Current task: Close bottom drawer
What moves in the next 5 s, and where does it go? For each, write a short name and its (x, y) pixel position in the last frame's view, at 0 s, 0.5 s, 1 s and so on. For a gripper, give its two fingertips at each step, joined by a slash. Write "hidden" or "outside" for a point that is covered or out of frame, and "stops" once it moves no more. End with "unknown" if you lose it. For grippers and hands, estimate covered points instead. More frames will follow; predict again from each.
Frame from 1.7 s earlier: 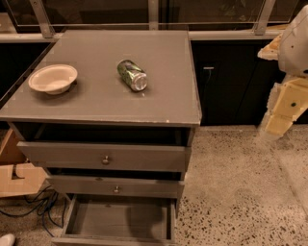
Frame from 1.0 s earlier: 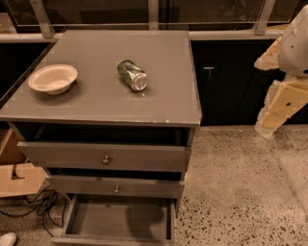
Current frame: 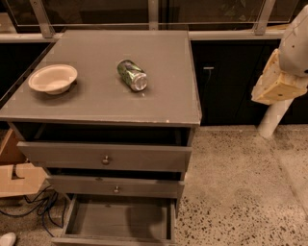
robot gripper with yellow fingers: (252, 92)/(253, 100) (264, 118)/(266, 126) (267, 139)/(268, 147) (264, 157)/(265, 166) (248, 183)/(249, 193) (230, 208)/(231, 218) (219, 223)/(220, 233) outside outside outside outside

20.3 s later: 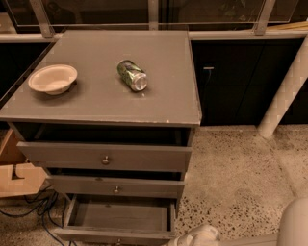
robot gripper with yellow fingers: outside (156, 243)/(155, 244) (156, 243)/(155, 244) (156, 243)/(155, 244) (156, 244)/(154, 244) (155, 244)/(154, 244) (155, 244)/(154, 244) (154, 243)/(153, 244) (154, 243)/(153, 244) (154, 238)/(153, 241) (154, 234)/(153, 237)

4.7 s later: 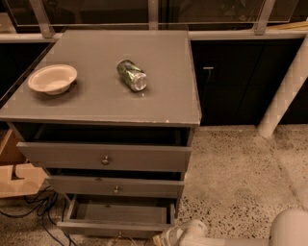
gray wooden drawer: (120, 210) (120, 209) (121, 207) (121, 205) (121, 204) (121, 204) (121, 204) (121, 203) (122, 200) (123, 198) (123, 196)
robot gripper with yellow fingers: (154, 236)/(154, 239) (154, 234)/(153, 236) (153, 231)/(152, 234) (151, 226)/(150, 229) (150, 221)/(149, 224) (150, 222)/(149, 225) (150, 224)/(149, 227) (150, 223)/(149, 226) (149, 218)/(148, 221) (147, 214)/(146, 217) (144, 210)/(143, 213)

